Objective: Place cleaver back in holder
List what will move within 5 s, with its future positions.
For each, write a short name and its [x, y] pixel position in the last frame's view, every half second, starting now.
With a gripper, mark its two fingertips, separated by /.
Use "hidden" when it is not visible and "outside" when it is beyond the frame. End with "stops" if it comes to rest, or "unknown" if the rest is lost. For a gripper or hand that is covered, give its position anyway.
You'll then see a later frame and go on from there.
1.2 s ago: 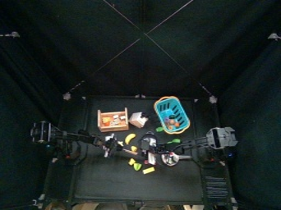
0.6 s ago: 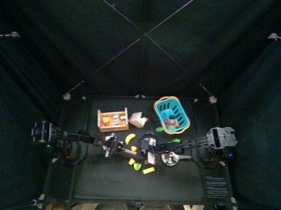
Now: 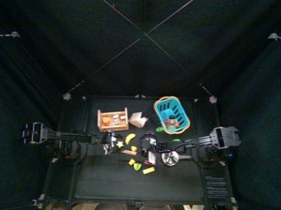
toy cleaver with black handle: [133, 153] [133, 152] [133, 147] [137, 140] [141, 133] [145, 127] [145, 122] [144, 120] stops
robot's left gripper: [123, 139]/[121, 150] [122, 138]/[120, 149] [119, 136]/[118, 147] [117, 145]/[115, 155] stops
robot's right gripper: [141, 155]/[141, 152] [141, 153]/[142, 151] [143, 149]/[144, 147] [146, 142]/[147, 140] [150, 134]/[151, 132] [150, 125]/[152, 124] [152, 122]/[154, 121] [153, 120]/[154, 118] [151, 121]/[153, 119] stops

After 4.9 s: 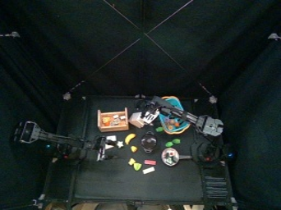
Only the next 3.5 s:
robot's right gripper: [152, 122]/[153, 120] [152, 122]/[153, 120] [152, 122]/[153, 120] [150, 121]/[151, 119] [148, 120]/[150, 118] [145, 120]/[149, 115] [144, 119]/[148, 113] [138, 116]/[142, 110]

